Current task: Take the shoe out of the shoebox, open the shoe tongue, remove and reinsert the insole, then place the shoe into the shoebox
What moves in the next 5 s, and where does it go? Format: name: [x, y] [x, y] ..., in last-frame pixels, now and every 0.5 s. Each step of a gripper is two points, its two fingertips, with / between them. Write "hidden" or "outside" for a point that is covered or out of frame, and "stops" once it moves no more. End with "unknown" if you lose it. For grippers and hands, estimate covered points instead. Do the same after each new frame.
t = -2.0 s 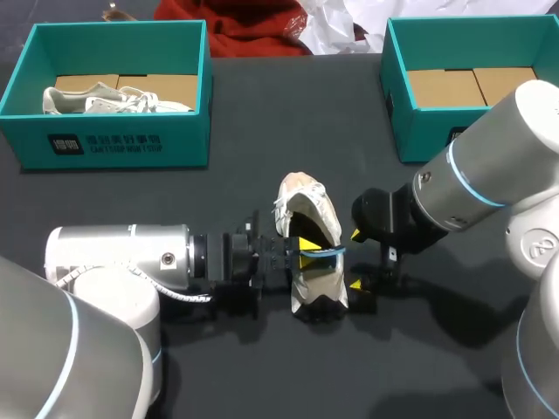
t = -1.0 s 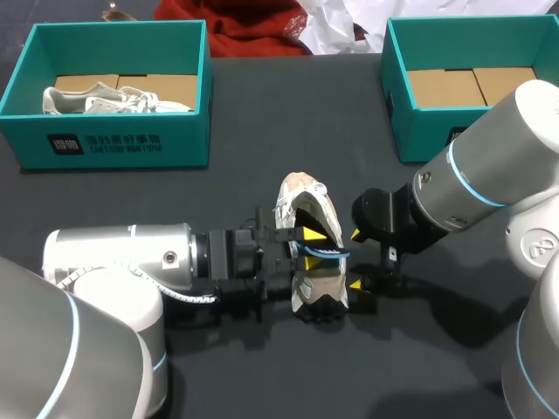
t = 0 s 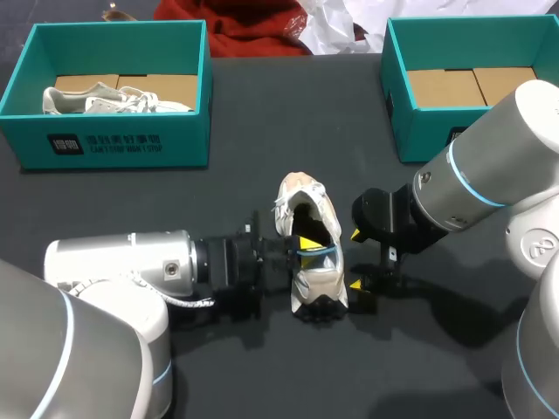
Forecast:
robot's left gripper: [319, 250]/[319, 252] [322, 245]/[323, 254] [327, 246]/[328, 256] [322, 254]/[322, 256] [325, 247]/[325, 258] [323, 254]/[324, 257] [323, 256]/[323, 258] [324, 250]/[324, 260] [317, 255]/[315, 267] [288, 258]/[284, 272] [256, 248]/[250, 259]
robot's right gripper: [355, 289]/[355, 246] [355, 289]/[355, 246] [355, 289]/[355, 246] [355, 289]/[355, 246] [355, 289]/[355, 246] [355, 289]/[355, 246] [355, 289]/[355, 246] [355, 289]/[355, 246] [355, 289]/[355, 246] [369, 289]/[369, 246] [403, 284]/[405, 241]

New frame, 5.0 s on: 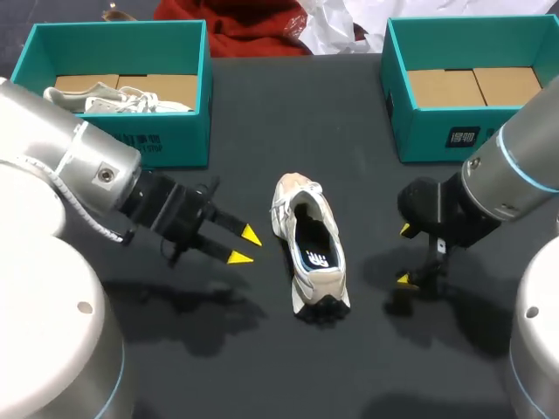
robot's left gripper: [256, 248]/[250, 259] [224, 230]/[224, 231] [223, 222]/[223, 222] [248, 216]/[248, 216] [278, 227]/[278, 227] [286, 245]/[286, 245] [298, 265]/[298, 265] [305, 267]/[304, 267] [307, 274]/[307, 274] [321, 269]/[321, 269] [328, 273]/[328, 273]
robot's right gripper: [403, 284]/[405, 241] [415, 284]/[417, 240] stops

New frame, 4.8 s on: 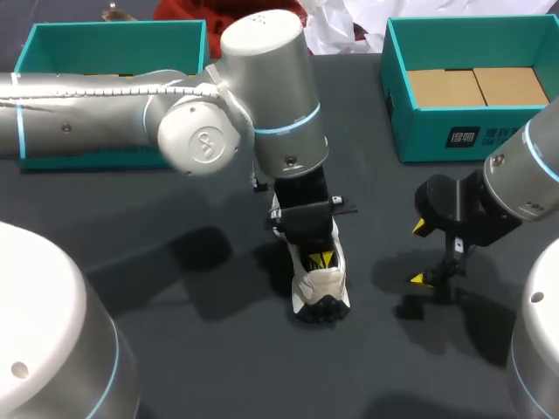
robot's left gripper: [324, 264]/[324, 264] [324, 281]/[324, 281] [319, 265]/[319, 265] [324, 288]/[324, 288] [324, 261]/[324, 261] [314, 242]/[314, 242] [317, 247]/[314, 248] [328, 242]/[292, 250] [335, 238]/[288, 248] [331, 215]/[285, 226] [321, 184]/[276, 198]

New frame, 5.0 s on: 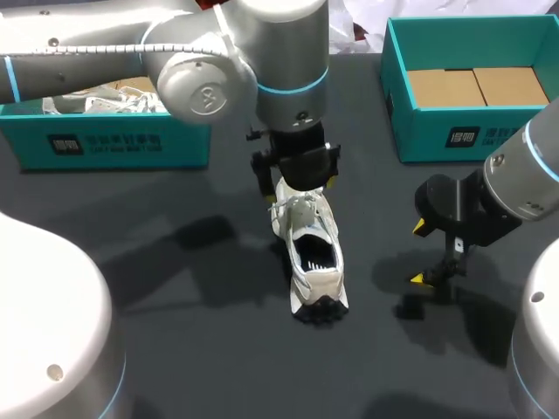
robot's left gripper: [321, 184]/[276, 198] [291, 159]/[276, 163] [300, 188]/[287, 191] [315, 235]/[302, 238] [312, 242]/[300, 244] [313, 226]/[302, 230] [317, 206]/[276, 226] [312, 211]/[270, 243] [294, 214]/[271, 256] [298, 232]/[300, 275] [315, 250]/[318, 294]

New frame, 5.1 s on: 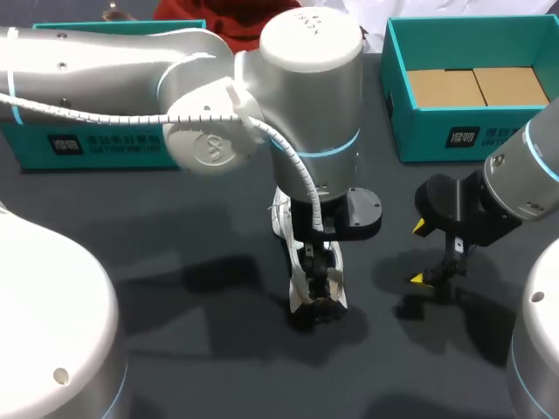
white and beige sneaker: [310, 245] [310, 245] [310, 245] [310, 245] [307, 240] [294, 194] [263, 143] [239, 110] [204, 82] [144, 48] [104, 31]
robot's left gripper: [317, 255]/[320, 299] [319, 271]/[326, 315] [320, 282]/[328, 322] [321, 299]/[326, 319] [324, 306]/[326, 315] [305, 258]/[306, 266] [263, 200]/[262, 208] [233, 166]/[232, 174] [193, 134]/[192, 141] [110, 84]/[109, 90] [84, 71]/[83, 77]

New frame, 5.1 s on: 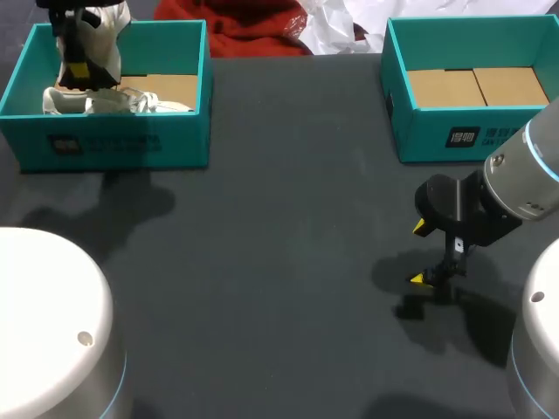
white and beige sneaker: [96, 28] [81, 12] [72, 4] [64, 1] [63, 1] [66, 1] [71, 1] [79, 1] [90, 6] [100, 20] [108, 35]
robot's left gripper: [85, 70]/[84, 76] [47, 28]/[46, 33] [46, 13]/[44, 17] [24, 3]/[19, 7] [14, 2]/[7, 5] outside outside outside [16, 6]/[7, 5] [21, 12]/[12, 12] [40, 39]/[31, 38]

